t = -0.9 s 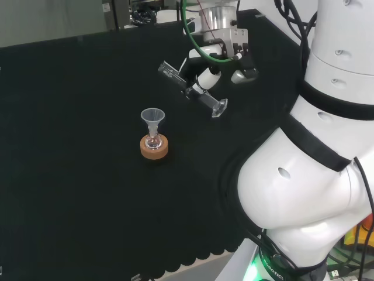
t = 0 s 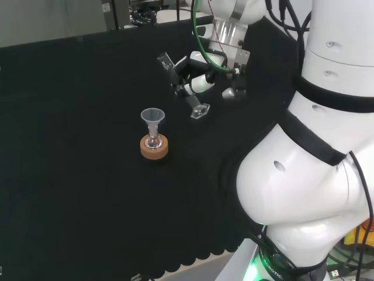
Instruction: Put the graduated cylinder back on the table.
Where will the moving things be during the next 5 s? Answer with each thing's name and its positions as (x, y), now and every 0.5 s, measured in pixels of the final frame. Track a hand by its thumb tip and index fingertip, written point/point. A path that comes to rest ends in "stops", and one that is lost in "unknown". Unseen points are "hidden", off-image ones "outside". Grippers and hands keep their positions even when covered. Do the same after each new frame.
clear graduated cylinder: (182, 85) (174, 88) (167, 87) (164, 83) (163, 84) (162, 84) (163, 86) stops
white and black robot hand: (178, 92)/(174, 76) (170, 94)/(166, 78) (163, 93)/(159, 76) (160, 89)/(156, 73) (160, 90)/(156, 75) (159, 91)/(155, 76) (160, 92)/(156, 78) (161, 94)/(155, 77) (161, 94)/(155, 70) (164, 89)/(159, 61) (173, 80)/(169, 49)

